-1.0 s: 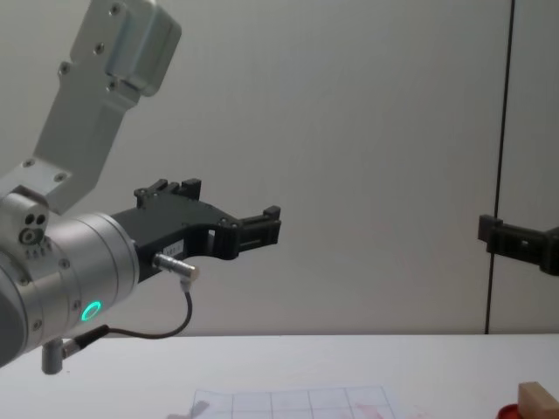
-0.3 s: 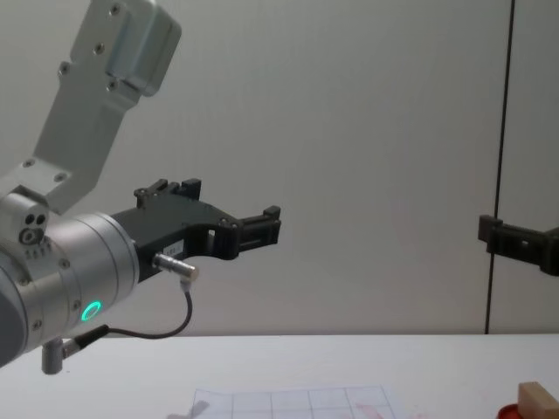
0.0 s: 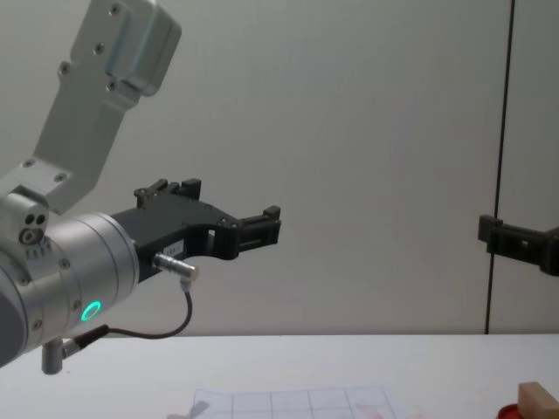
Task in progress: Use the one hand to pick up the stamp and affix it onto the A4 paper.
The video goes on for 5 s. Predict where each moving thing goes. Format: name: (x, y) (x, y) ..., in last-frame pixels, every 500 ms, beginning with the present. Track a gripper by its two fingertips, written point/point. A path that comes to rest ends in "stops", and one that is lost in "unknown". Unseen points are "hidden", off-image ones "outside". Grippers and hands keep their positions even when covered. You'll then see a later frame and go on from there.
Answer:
wooden stamp: (541, 409) (541, 409) (541, 409) (541, 409) (541, 409) (538, 409) (535, 410) (532, 403) (518, 379) (459, 336) (397, 349)
right gripper: (485, 228)/(557, 210) (492, 239)/(557, 222) (507, 293)/(557, 279) (499, 345)/(557, 332) (505, 377)/(557, 367) (513, 393)/(557, 385) (522, 405)/(555, 400) (526, 404)/(553, 400) (515, 379)/(540, 374) (458, 335)/(484, 331) (397, 351)/(421, 345)

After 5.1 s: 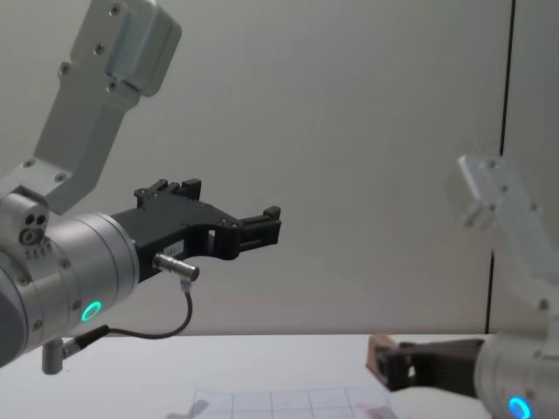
wooden stamp: (383, 360) (355, 393) (348, 405) (347, 404) (355, 380) (399, 307) (475, 308) (516, 353) (536, 390) (538, 404) (539, 407)
right gripper: (383, 362)/(407, 356) (352, 395)/(377, 388) (346, 408)/(370, 402) (345, 407)/(370, 401) (353, 384)/(378, 378) (399, 309)/(423, 304) (473, 306)/(499, 303) (513, 352)/(540, 349) (532, 389)/(557, 385) (522, 390)/(557, 385) (504, 378)/(557, 371)

